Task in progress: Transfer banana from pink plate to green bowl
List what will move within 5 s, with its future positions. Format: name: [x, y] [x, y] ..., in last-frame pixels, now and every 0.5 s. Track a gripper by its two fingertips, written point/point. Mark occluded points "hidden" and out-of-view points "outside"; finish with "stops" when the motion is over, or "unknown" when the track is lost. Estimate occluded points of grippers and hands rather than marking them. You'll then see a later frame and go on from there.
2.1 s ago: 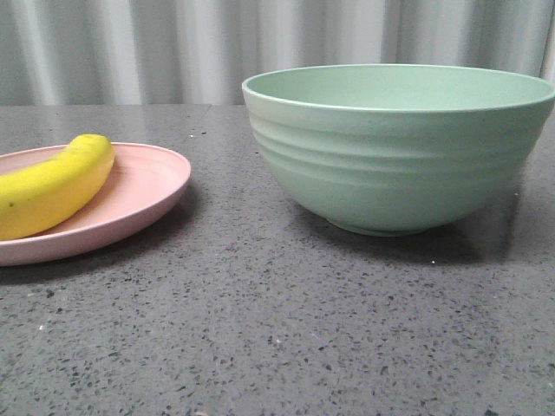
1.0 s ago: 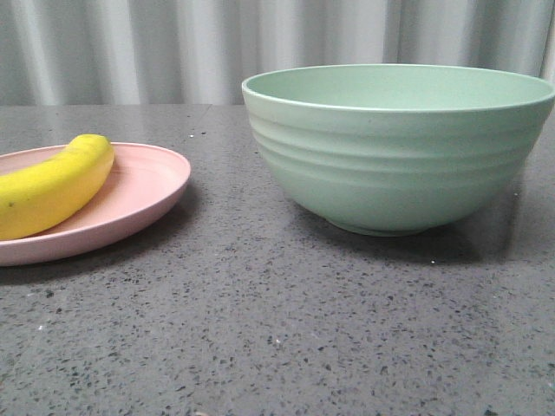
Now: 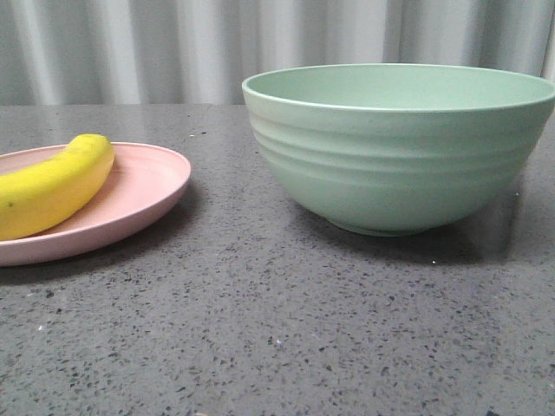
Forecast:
yellow banana: [39, 194] [39, 194] [39, 194] [39, 194] [39, 194] [39, 194] [39, 194] [39, 194] [39, 194] [39, 194] [41, 163]
left gripper: outside outside outside outside outside outside outside outside outside [59, 217]/[30, 191] [80, 181]/[48, 157]

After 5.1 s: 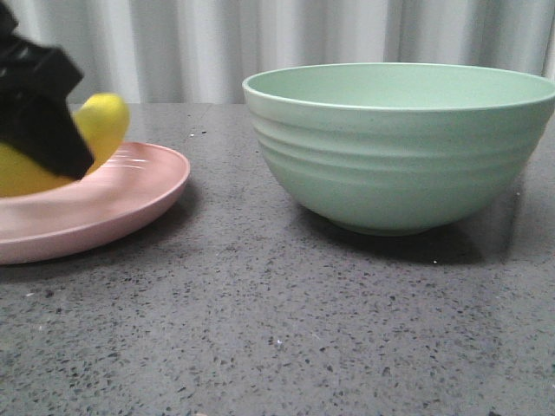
yellow banana: [42, 156] [140, 43] [182, 27] [210, 34] [212, 50] [281, 67] [366, 84] [417, 99] [401, 107] [386, 114] [383, 115]
left gripper: [85, 172]/[52, 149] [227, 47]/[191, 29] [284, 26]/[247, 8] [319, 30]/[283, 10] outside outside outside outside outside outside outside
right gripper: outside outside outside [349, 22]/[336, 4] [341, 19]/[315, 5] [352, 23]/[340, 10] [366, 28]/[376, 16] [370, 35]/[395, 23] outside outside outside

